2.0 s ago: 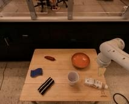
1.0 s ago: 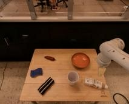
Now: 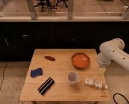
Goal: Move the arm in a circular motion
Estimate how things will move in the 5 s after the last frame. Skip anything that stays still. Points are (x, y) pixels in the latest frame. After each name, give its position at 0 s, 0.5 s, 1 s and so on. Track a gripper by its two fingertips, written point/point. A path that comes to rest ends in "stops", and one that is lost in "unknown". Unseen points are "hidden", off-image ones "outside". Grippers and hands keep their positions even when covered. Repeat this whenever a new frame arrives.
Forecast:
robot's right gripper: (100, 75)/(96, 60) (100, 75)/(96, 60) (94, 72)/(90, 58) (91, 71)/(87, 57) (88, 70)/(83, 56) (84, 69)/(80, 56) (82, 69)/(78, 56) (82, 68)/(78, 55) (81, 67)/(77, 54) (81, 67)/(77, 54) (80, 66)/(76, 54)

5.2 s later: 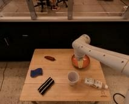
robot's right gripper: (80, 67)/(76, 54) (80, 67)/(76, 55) (81, 67)/(77, 55) (83, 67)/(78, 55) (82, 67)/(77, 55) (83, 68)/(78, 56) (81, 67)/(76, 56) (82, 67)/(76, 55) (82, 67)/(77, 56) (83, 67)/(77, 56) (83, 67)/(77, 56)

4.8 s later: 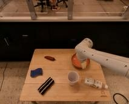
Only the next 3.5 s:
robot's right gripper: (83, 67)/(77, 55) (83, 67)/(76, 55) (83, 66)/(76, 55) (84, 66)/(76, 55) (83, 65)/(74, 55) (82, 65)/(73, 55) (82, 66)/(72, 56) (81, 65)/(71, 56)

